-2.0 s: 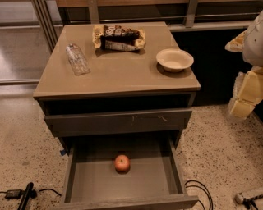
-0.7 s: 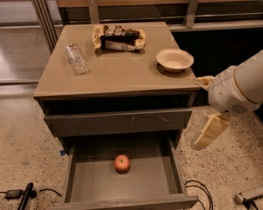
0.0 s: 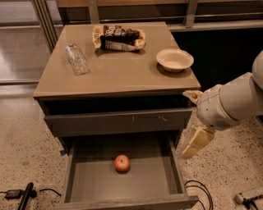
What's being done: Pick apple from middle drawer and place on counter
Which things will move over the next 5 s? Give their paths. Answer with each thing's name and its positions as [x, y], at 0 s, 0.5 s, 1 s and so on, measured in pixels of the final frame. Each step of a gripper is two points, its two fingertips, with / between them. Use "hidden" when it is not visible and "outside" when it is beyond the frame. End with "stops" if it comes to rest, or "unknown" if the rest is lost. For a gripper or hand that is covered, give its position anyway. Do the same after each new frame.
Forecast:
robot gripper with yellow fingers: [183, 94]/[183, 157] [171, 100]/[170, 160] [164, 107]/[162, 164] [159, 115]/[157, 168] [153, 122]/[151, 171] [144, 132]/[140, 179] [141, 135]/[136, 181] [135, 137]/[130, 180] [132, 139]/[126, 180] [130, 141]/[123, 180] [128, 144]/[120, 182]

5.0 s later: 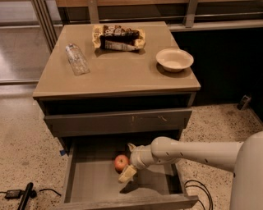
red apple: [122, 163] [122, 163] [122, 163] [121, 165] [120, 166] [120, 167] [120, 167] [121, 166] [125, 164] [132, 153] [137, 140]
robot gripper with yellow fingers: [128, 144]/[120, 182] [128, 147]/[118, 183] [126, 148]/[116, 184] [122, 155]/[115, 177] [120, 157]/[115, 175] [120, 157]/[114, 175] [120, 157]/[114, 175] [121, 156]/[116, 175] [125, 153]/[120, 173] [132, 142]/[127, 164] [137, 127]/[132, 150]

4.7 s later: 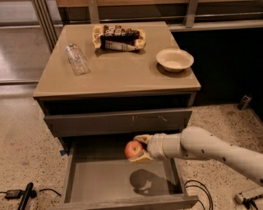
red apple: [134, 150] [138, 134] [140, 121] [141, 109] [141, 96] [138, 87] [136, 78] [128, 71] [121, 66] [117, 63] [117, 63]
robot gripper with yellow fingers: [134, 138]/[129, 160] [138, 122]/[133, 145] [140, 108]/[135, 133] [140, 95]/[135, 121] [141, 81]/[135, 108] [139, 71]/[133, 99] [137, 62]/[130, 91] [128, 56]/[122, 83] [120, 52]/[116, 77] [116, 51]/[113, 74] [116, 51]/[113, 74]

